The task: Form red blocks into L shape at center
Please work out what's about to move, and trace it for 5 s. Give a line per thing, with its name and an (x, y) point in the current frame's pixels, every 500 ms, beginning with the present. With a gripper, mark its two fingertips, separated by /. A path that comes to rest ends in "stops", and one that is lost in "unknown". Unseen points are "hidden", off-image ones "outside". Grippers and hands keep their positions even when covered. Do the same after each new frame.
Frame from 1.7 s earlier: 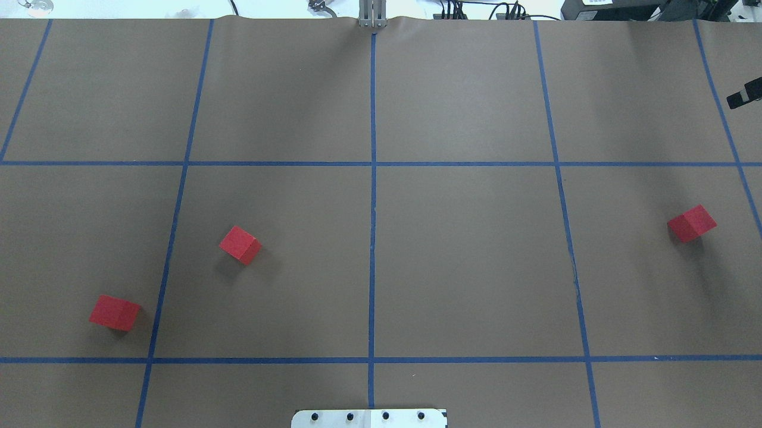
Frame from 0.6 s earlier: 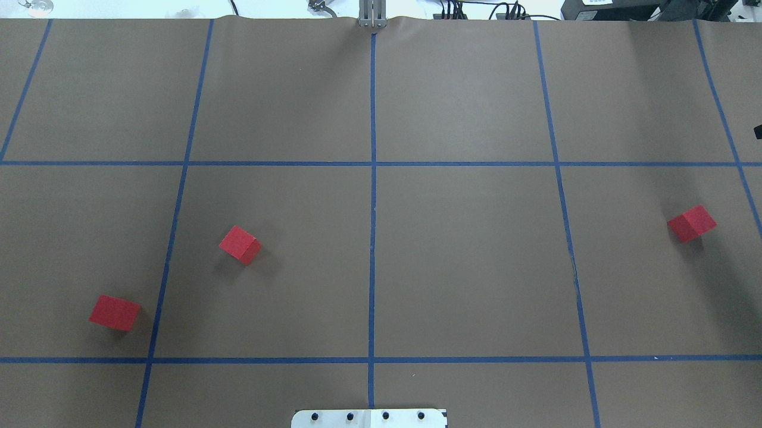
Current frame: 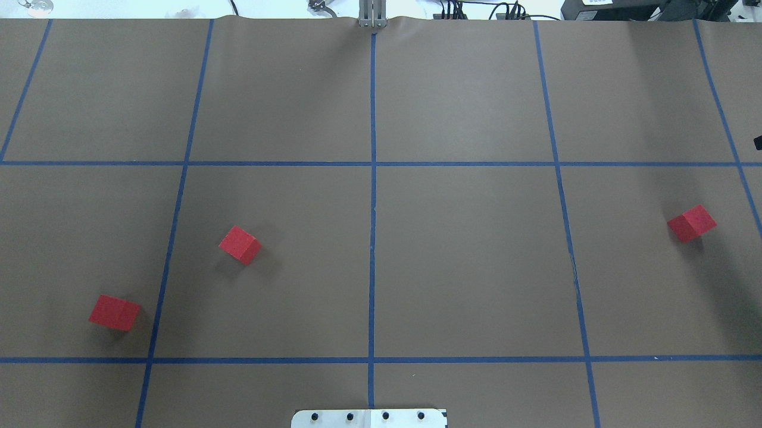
red block: (692, 224) (692, 224) (692, 224) (692, 224) (690, 224) (643, 220) (550, 213) (457, 205) (395, 207) (379, 222) (373, 229)
robot's right gripper: (759, 145)/outside (718, 180)/(757, 172) (686, 213)/(724, 201) (686, 226)/(725, 213) (683, 236)/(719, 222) (667, 224)/(688, 216) (578, 180)/(603, 179) (442, 190)/(467, 194) (377, 212)/(402, 217) (364, 226)/(389, 230) (362, 236)/(386, 239)

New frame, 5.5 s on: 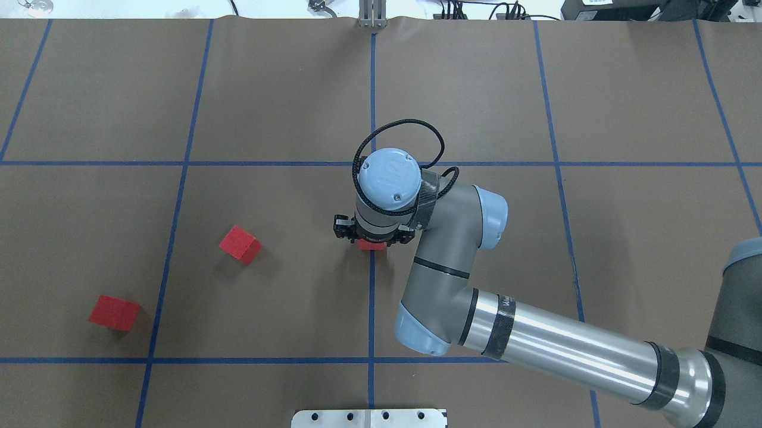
red block: (239, 245) (239, 245) (239, 245) (239, 245) (239, 245) (240, 245) (242, 245) (242, 246) (241, 245) (249, 224) (300, 186)
robot's left gripper: outside outside (42, 189)/(87, 180) (162, 216)/(209, 214) (193, 233)/(239, 240) (205, 233)/(244, 256) (218, 231)/(254, 255) (224, 230)/(259, 253) (229, 237)/(254, 254) (231, 216)/(256, 225) (296, 175)/(323, 179)
robot's right gripper: (358, 239)/(388, 242) (354, 222)/(399, 224) (435, 181)/(480, 188) (507, 179)/(552, 182) (515, 180)/(560, 184) (516, 181)/(561, 184) (518, 182)/(562, 185) (518, 182)/(562, 185) (518, 183)/(562, 185) (520, 181)/(564, 183) (542, 168)/(586, 169)

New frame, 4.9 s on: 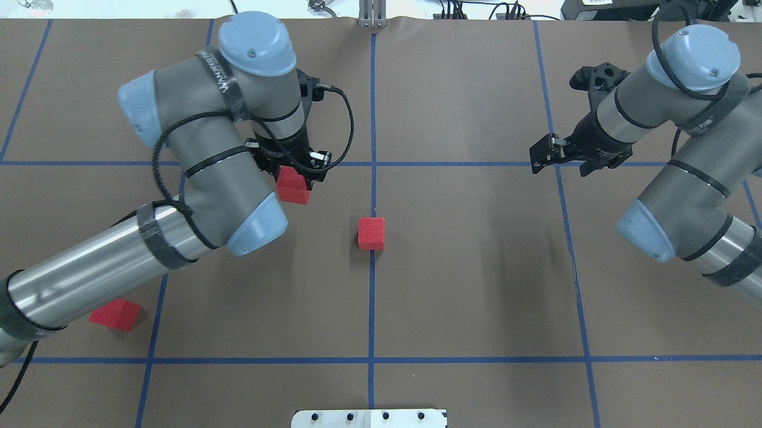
red block: (293, 185) (339, 187) (374, 191) (376, 198) (372, 202) (368, 205) (368, 207) (370, 209) (368, 213) (366, 218) (367, 220)
robot's left gripper: (282, 181)/(309, 187) (344, 167)/(370, 168) (363, 190)/(388, 190) (365, 197)/(390, 197) (360, 200)/(385, 200) (356, 203)/(381, 203) (357, 205)/(382, 205) (358, 208)/(384, 207) (352, 214)/(378, 213) (353, 217)/(379, 217) (355, 219)/(380, 219)
robot's right gripper: (535, 170)/(580, 172) (557, 165)/(601, 165) stops

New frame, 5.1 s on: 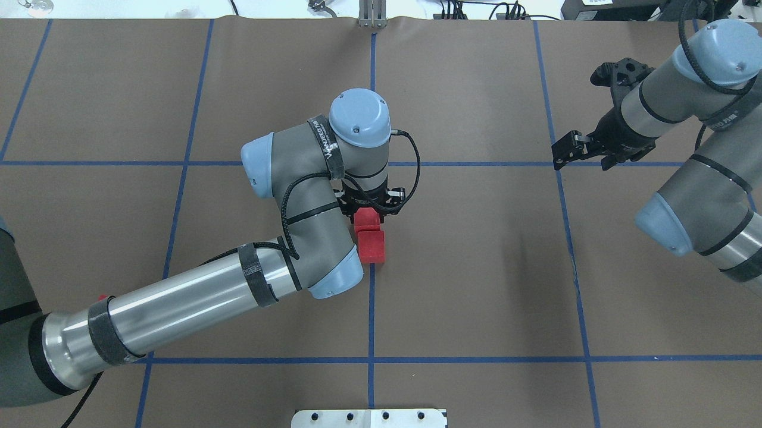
robot's left gripper: (355, 219)/(380, 219) (356, 221)/(381, 221) (350, 222)/(390, 222) (336, 217)/(381, 218) (241, 231)/(286, 237) (134, 250)/(178, 265) (87, 271)/(133, 283) (87, 278)/(132, 286) (99, 288)/(142, 298) (106, 305)/(146, 320) (102, 308)/(141, 322)

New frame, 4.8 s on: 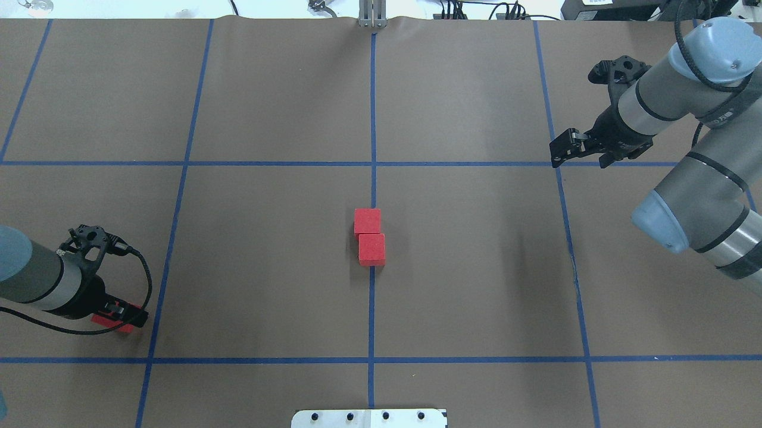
red block: (116, 313) (112, 309) (130, 298) (195, 270) (259, 242) (310, 230) (325, 230) (331, 228) (337, 224) stops
robot's left gripper: (104, 307)/(144, 321) (106, 311)/(135, 322) (98, 285)/(125, 290) (166, 236)/(193, 224) (251, 231)/(266, 209) (316, 246)/(319, 221) (327, 244)/(329, 220) (335, 240)/(336, 216) (340, 237)/(341, 213) stops

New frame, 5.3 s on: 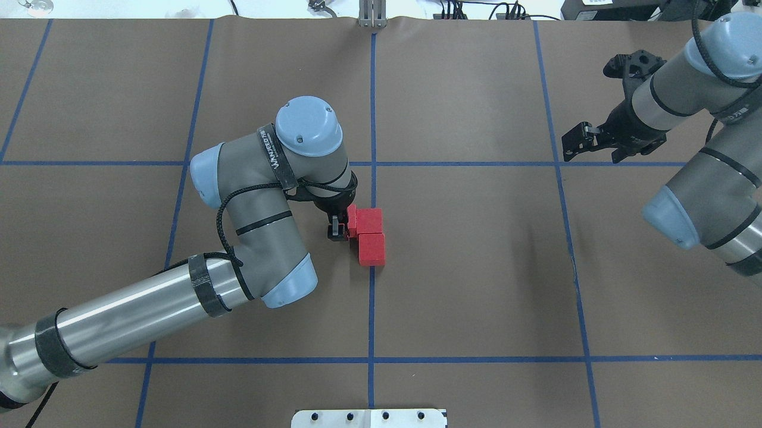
robot's left gripper: (345, 234)/(346, 210) (346, 235)/(346, 212) (346, 236)/(347, 212) (346, 236)/(347, 213) (347, 239)/(348, 215) (347, 245)/(349, 204) (327, 248)/(332, 207) (234, 281)/(257, 238) (115, 253)/(158, 221) outside/(2, 208) outside
robot's right gripper: (567, 157)/(612, 158) (567, 157)/(612, 158) (567, 157)/(612, 158) (567, 157)/(612, 158) (567, 157)/(612, 158) (566, 156)/(611, 157) (567, 156)/(612, 157) (579, 146)/(624, 148) (634, 134)/(680, 135) (715, 130)/(761, 129) outside

